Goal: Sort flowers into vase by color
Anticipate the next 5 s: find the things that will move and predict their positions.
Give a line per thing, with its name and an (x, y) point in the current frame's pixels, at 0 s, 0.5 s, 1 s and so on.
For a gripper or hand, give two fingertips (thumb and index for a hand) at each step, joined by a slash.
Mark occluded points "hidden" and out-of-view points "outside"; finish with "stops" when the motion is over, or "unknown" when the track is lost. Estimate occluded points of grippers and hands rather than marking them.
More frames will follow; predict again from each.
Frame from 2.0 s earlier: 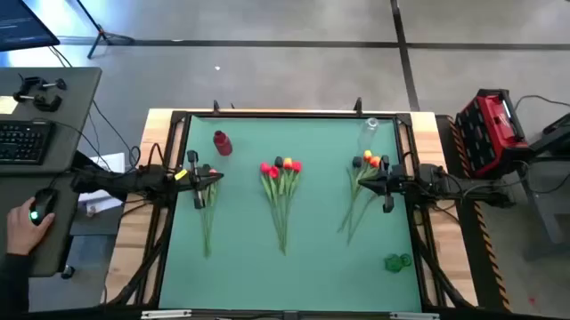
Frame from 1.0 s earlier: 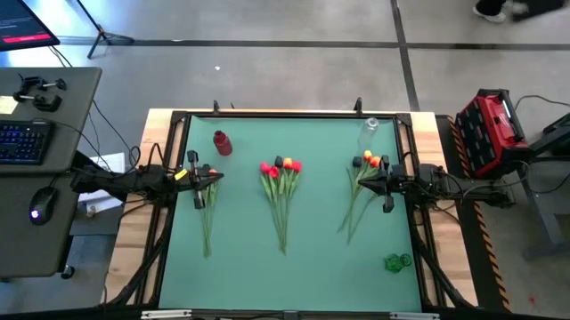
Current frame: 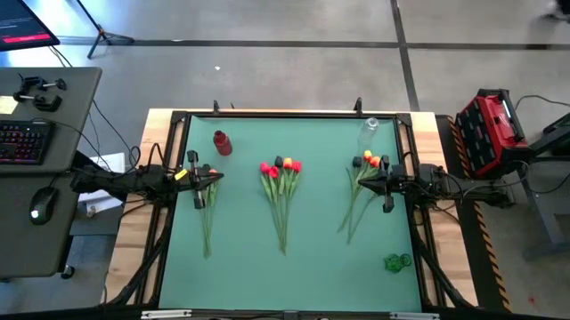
robot's right gripper: (358, 182)/(358, 182) (358, 182)/(358, 182) (360, 178)/(360, 178) (362, 162)/(362, 162) (363, 148)/(368, 142) (363, 147)/(367, 138) (362, 149)/(365, 141) (360, 149)/(362, 144) (358, 149)/(360, 147) stops

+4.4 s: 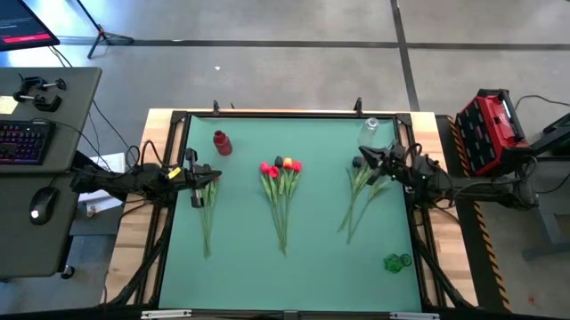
robot's left gripper: (221, 173)/(221, 173) (221, 173)/(221, 173) (219, 167)/(219, 167) (219, 165)/(219, 165) (217, 158)/(217, 158) (212, 148)/(212, 148) (213, 147)/(214, 149) (222, 147)/(225, 150) (222, 138)/(224, 141) (229, 147)/(231, 150) (231, 150)/(234, 154)
robot's right gripper: (359, 148)/(359, 147) (358, 149)/(358, 149) (359, 148)/(360, 147) (364, 151)/(364, 151) (371, 157)/(371, 157) (370, 161)/(370, 161) (370, 162)/(371, 162) (377, 179)/(377, 179) (382, 174)/(382, 174) (383, 167)/(384, 167) (386, 172)/(386, 172)

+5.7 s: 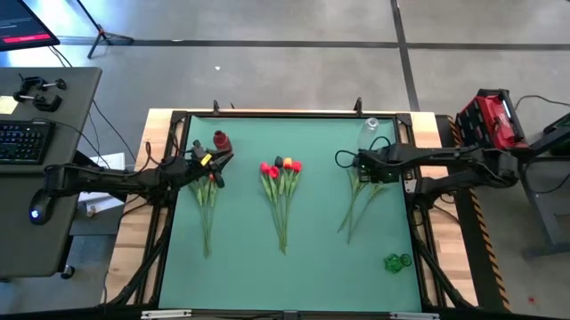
black tulip: (369, 204) (371, 202) (373, 199) (378, 181) (385, 159) (392, 136) (402, 103) (403, 82) (396, 80) (393, 82) (383, 93)
robot's right gripper: (377, 179)/(384, 179) (377, 179)/(382, 180) (379, 182)/(382, 182) (385, 180)/(385, 180) (382, 162)/(382, 162) (401, 109)/(401, 109) (409, 80)/(409, 80) (413, 62)/(413, 62) (405, 59)/(405, 59) (401, 65)/(401, 65) (387, 80)/(387, 80)

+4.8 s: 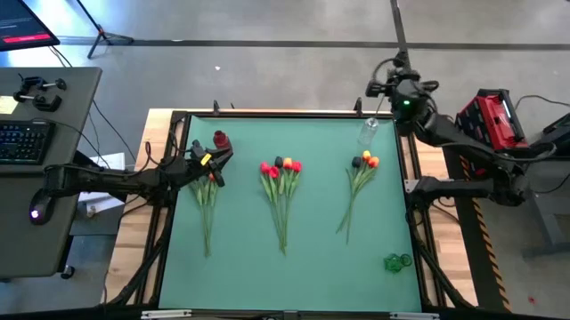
black tulip: (387, 85) (376, 104) stops
black tulip: (354, 196) (354, 196) (354, 196) (354, 196) (354, 196) (354, 196) (354, 196) (354, 196) (355, 196) (358, 196) (371, 172)
robot's right gripper: (392, 72)/(392, 72) (383, 87)/(383, 87) (385, 90)/(385, 90) (379, 90)/(391, 90) (388, 92)/(401, 92) (370, 154)/(380, 152) (351, 175)/(358, 174) (350, 171)/(357, 171) (354, 172)/(358, 172) (350, 172)/(350, 172) (356, 146)/(356, 146)

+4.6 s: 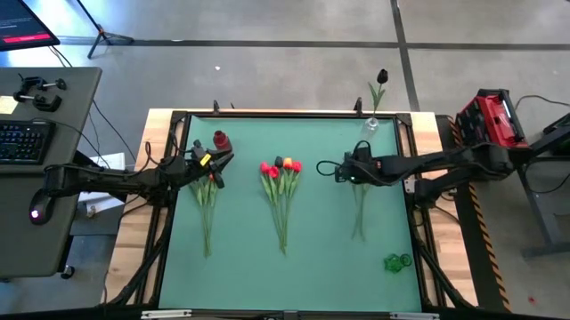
black tulip: (358, 196) (375, 166) (391, 137) (397, 112) (399, 92) (399, 84) (399, 86) (393, 87) (383, 98) (377, 111) (378, 107)
robot's right gripper: (348, 168)/(348, 168) (363, 139)/(363, 139) (392, 114)/(392, 114) (418, 87)/(418, 87) (393, 74)/(393, 74) (408, 63)/(408, 63) (410, 67)/(410, 67) (405, 68)/(405, 68) (392, 78)/(392, 78) (381, 96)/(381, 96) (378, 91)/(387, 91)

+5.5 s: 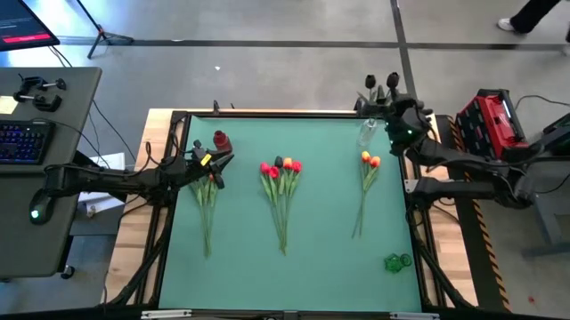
black tulip: (368, 108) (363, 119) (350, 133) (337, 148) stops
black tulip: (379, 106) (373, 106) (358, 127) (342, 148) stops
clear glass vase: (367, 134) (365, 134) (367, 132) (370, 131) (373, 129) stops
hand on the right: outside outside outside outside outside outside (392, 317)/(395, 299) (395, 312)/(393, 289) (395, 310)/(393, 284) (395, 310)/(393, 285) (396, 312)/(394, 289)
robot's left gripper: (232, 152)/(234, 155) (232, 152)/(234, 156) (237, 160)/(238, 165) stops
robot's right gripper: (380, 86)/(389, 86) (352, 108)/(360, 102) (334, 131)/(340, 125) (355, 117)/(362, 112) (357, 126)/(365, 119) (357, 135)/(360, 126) (356, 139)/(357, 126) (359, 137)/(358, 124) (361, 140)/(359, 128) (364, 137)/(362, 129) (356, 134)/(355, 125)

